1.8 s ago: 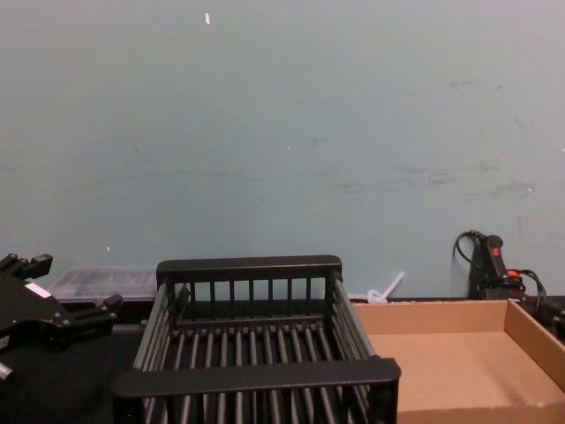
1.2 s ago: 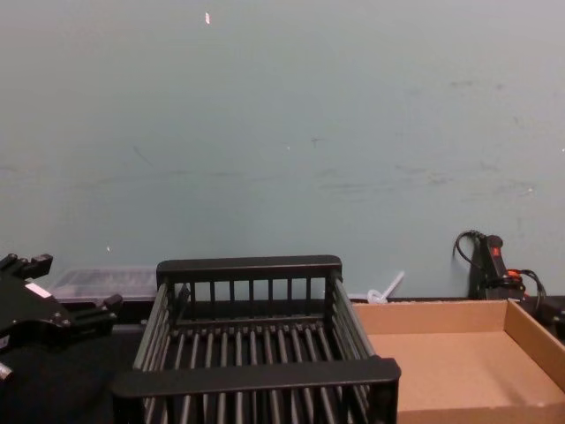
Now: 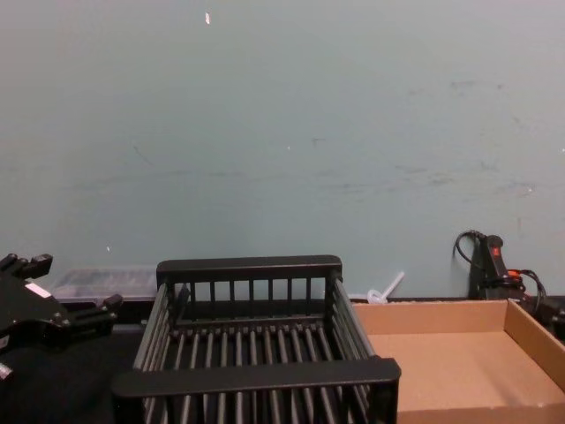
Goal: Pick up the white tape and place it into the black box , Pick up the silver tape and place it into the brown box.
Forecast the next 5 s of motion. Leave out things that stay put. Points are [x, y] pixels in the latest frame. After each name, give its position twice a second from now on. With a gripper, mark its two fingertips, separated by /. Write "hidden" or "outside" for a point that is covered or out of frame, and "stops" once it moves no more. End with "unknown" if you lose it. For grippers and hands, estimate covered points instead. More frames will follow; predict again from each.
right gripper: [557, 325]/[563, 311] [536, 329]/[563, 307] [526, 370]/[563, 345] [561, 397]/[563, 384] outside outside outside outside outside outside outside

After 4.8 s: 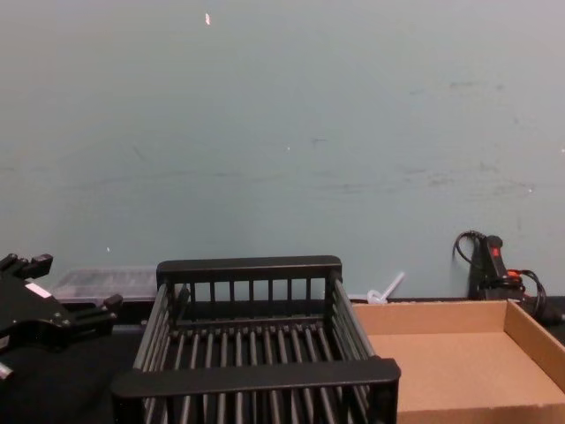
silver tape roll: hidden hidden hidden [509, 327] [487, 301] [458, 309] [452, 337] [452, 355] stops
right gripper: outside outside outside [517, 307]/[532, 297] [494, 284]/[508, 276] [464, 294]/[477, 287] [454, 299]/[472, 291] [446, 303]/[476, 289] [437, 307]/[485, 286] [440, 305]/[489, 284] [444, 304]/[493, 282]

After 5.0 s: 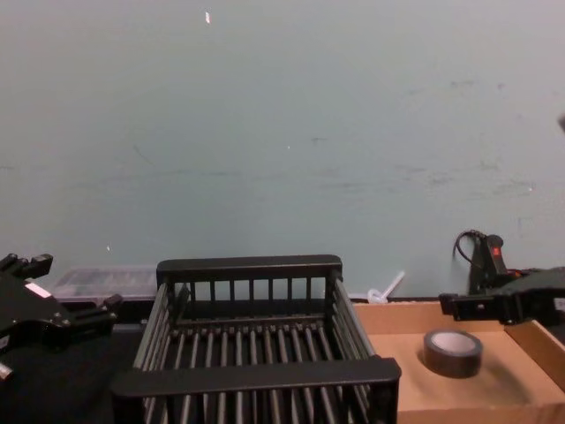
right gripper: [444, 304]/[493, 282] [464, 335]/[513, 297] [481, 380]/[524, 361] [442, 412]/[482, 401] [382, 422]/[416, 417] outside outside outside outside outside outside

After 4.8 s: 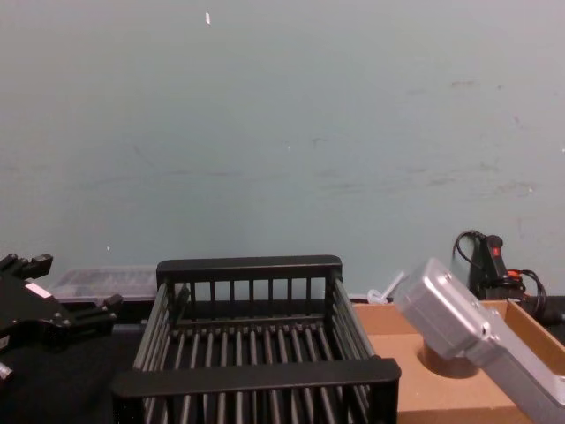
white tape roll: hidden hidden hidden hidden [309, 422] [311, 352] [297, 337] [282, 322] [268, 307] [274, 365] [284, 380]
right gripper: outside outside outside outside [323, 407]/[331, 395] [321, 314]/[329, 301] [311, 305]/[320, 294] [301, 296]/[310, 286] [290, 287]/[301, 279] [284, 289]/[308, 276] [271, 293]/[326, 270]

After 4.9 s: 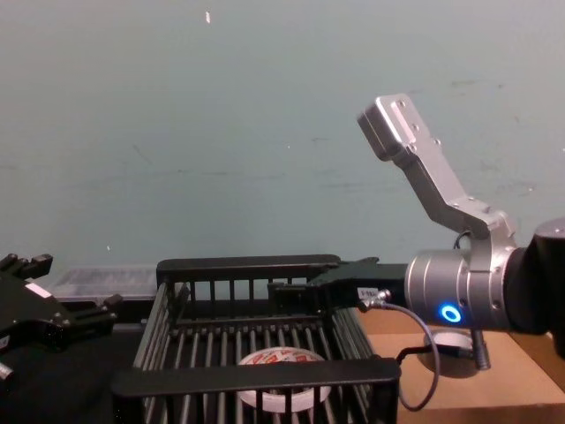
right gripper: [272, 292]/[323, 270] [265, 295]/[338, 268] [291, 283]/[354, 257] [326, 274]/[382, 250] [396, 276]/[456, 252] [467, 278]/[531, 254] [482, 292]/[544, 256] stops

